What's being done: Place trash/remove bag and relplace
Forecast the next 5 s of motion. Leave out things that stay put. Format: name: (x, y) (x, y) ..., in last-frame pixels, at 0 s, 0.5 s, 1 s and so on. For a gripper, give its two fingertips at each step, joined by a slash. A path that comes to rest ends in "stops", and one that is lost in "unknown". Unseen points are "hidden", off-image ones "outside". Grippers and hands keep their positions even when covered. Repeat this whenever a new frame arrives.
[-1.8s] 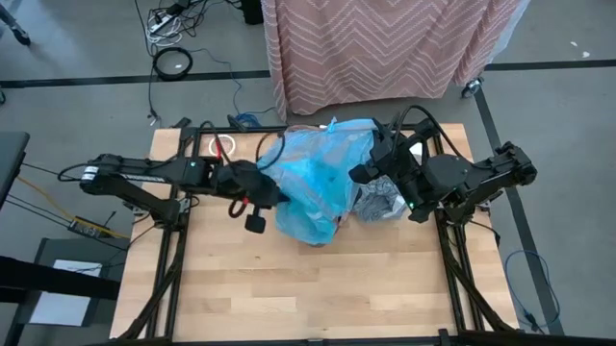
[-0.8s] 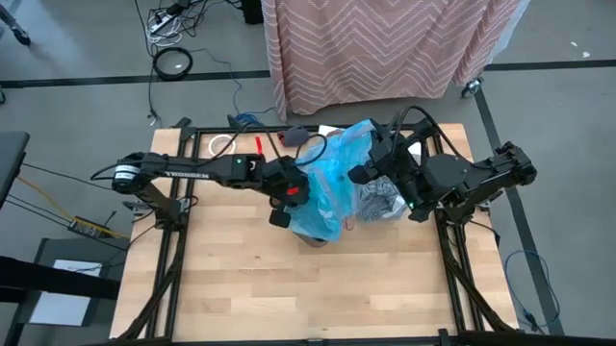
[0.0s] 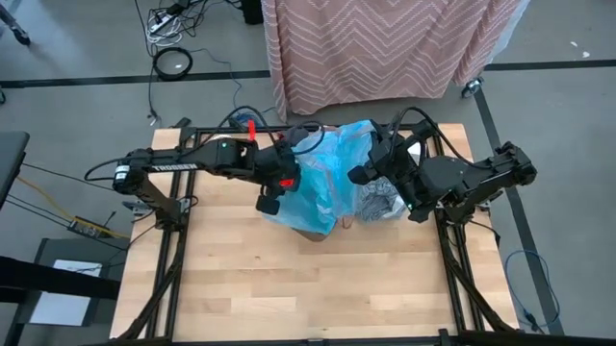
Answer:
robot's left gripper: (294, 178)/(293, 183) (283, 170)/(282, 177) (273, 156)/(272, 163) (261, 183)/(260, 191) (283, 197)/(281, 205) (297, 186)/(296, 193) (306, 199)/(305, 204) (297, 193)/(295, 199) (309, 183)/(309, 191) (318, 188)/(318, 194) (316, 194)/(316, 200)

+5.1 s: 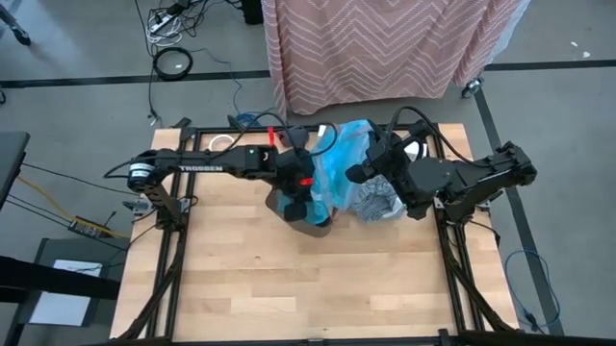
robot's left gripper: (312, 193)/(312, 199) (296, 175)/(297, 181) (285, 167)/(285, 173) (281, 151)/(281, 158) (274, 165)/(273, 168) (272, 195)/(272, 196) (257, 195)/(257, 197) (275, 173)/(279, 186) (278, 175)/(284, 188) (289, 179)/(294, 192) (283, 176)/(283, 176)

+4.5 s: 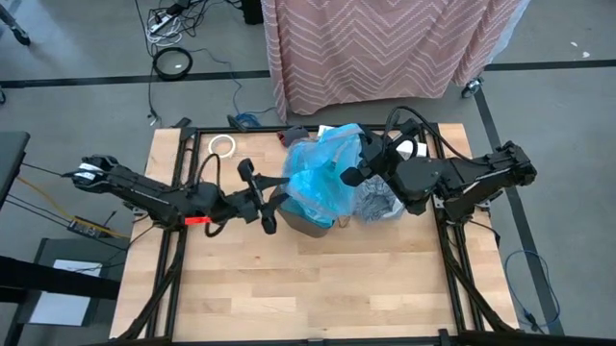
blue plastic trash bag: (321, 176) (316, 177) (312, 178) (311, 180) (315, 183) (315, 183) (315, 184) (315, 186) (317, 187) stops
robot's left gripper: (289, 179)/(294, 192) (283, 176)/(283, 176) (266, 179)/(266, 179) (261, 176)/(261, 176) (265, 188)/(265, 188) (264, 185)/(265, 185) (267, 194)/(267, 195) (271, 203)/(271, 203) (279, 208)/(279, 209) (282, 219)/(282, 219) (283, 217)/(283, 218)
robot's right gripper: (358, 124)/(358, 124) (361, 128)/(361, 128) (356, 137)/(356, 137) (354, 136)/(354, 136) (363, 142)/(363, 142) (366, 141)/(366, 141) (367, 149)/(367, 149) (366, 151)/(366, 151) (365, 152)/(365, 152) stops

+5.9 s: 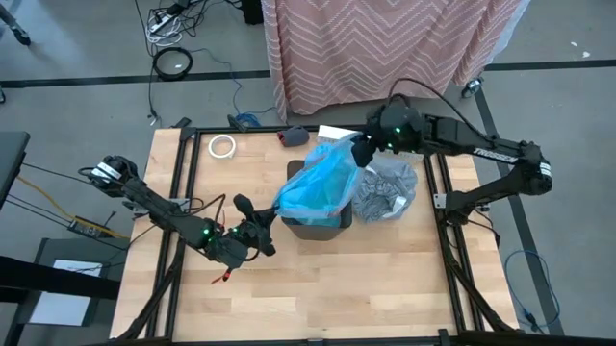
robot's left gripper: (280, 208)/(280, 208) (278, 208)/(278, 209) (279, 211)/(279, 212) (279, 213)/(280, 213) (279, 212)/(279, 212) (277, 211)/(278, 212) (270, 204)/(277, 217) (263, 220)/(270, 236) (283, 199)/(289, 215) (299, 181)/(303, 200) (300, 175)/(303, 193)
robot's right gripper: (350, 138)/(357, 131) (353, 150)/(359, 145) (347, 165)/(353, 159) (349, 171)/(352, 165) (361, 160)/(364, 153) (358, 161)/(361, 154) stops

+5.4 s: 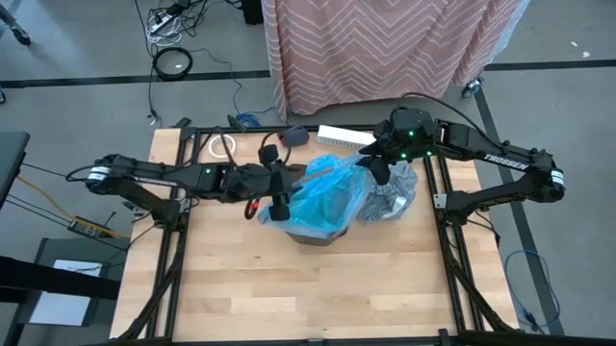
blue plastic trash bag: (320, 197) (318, 194) (317, 191) (316, 188) (317, 193) (319, 197) (321, 202) (321, 202) (321, 202) (318, 206) (316, 211)
dark gray trash bin: (314, 205) (314, 205) (314, 205) (314, 205) (316, 208) (318, 211) stops
robot's left gripper: (299, 170)/(302, 186) (301, 175)/(302, 178) (292, 151)/(292, 152) (289, 160)/(289, 160) (289, 177)/(289, 177) (289, 177)/(289, 178) (289, 177)/(289, 178) (289, 177)/(289, 178) (289, 177)/(289, 178) (290, 182)/(290, 182) (291, 194)/(291, 194)
robot's right gripper: (355, 163)/(359, 154) (355, 162)/(359, 153) (357, 154)/(362, 145) (359, 165)/(365, 156) (355, 182)/(359, 173) (368, 186)/(371, 176) (375, 180)/(377, 169) (358, 208)/(357, 194) (354, 208)/(355, 198) (349, 218)/(349, 218) (353, 239)/(353, 239)

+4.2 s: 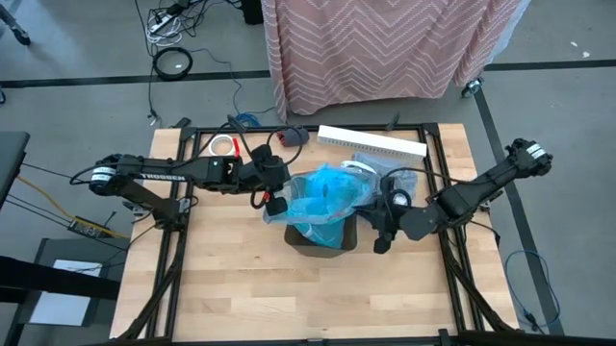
blue plastic trash bag: (321, 202) (317, 209) (316, 213) (318, 217) (319, 219) (322, 219) (326, 218) (329, 216) stops
dark gray trash bin: (321, 214) (321, 214) (321, 215) (324, 217) (327, 218) (329, 219) (332, 219) stops
robot's left gripper: (289, 177)/(289, 178) (290, 187)/(290, 188) (291, 197)/(291, 197) (293, 201)/(293, 201) (294, 204)/(294, 204) (296, 205)/(296, 205) (300, 216)/(300, 216) (299, 212)/(300, 213) stops
robot's right gripper: (353, 209)/(353, 208) (353, 227)/(353, 227) (351, 239)/(351, 239) (360, 242)/(360, 242) (367, 248)/(367, 248) (367, 244)/(367, 244) (364, 239)/(364, 239) (364, 233)/(364, 233) (359, 248)/(361, 238) (366, 252)/(367, 237) (375, 248)/(377, 235)

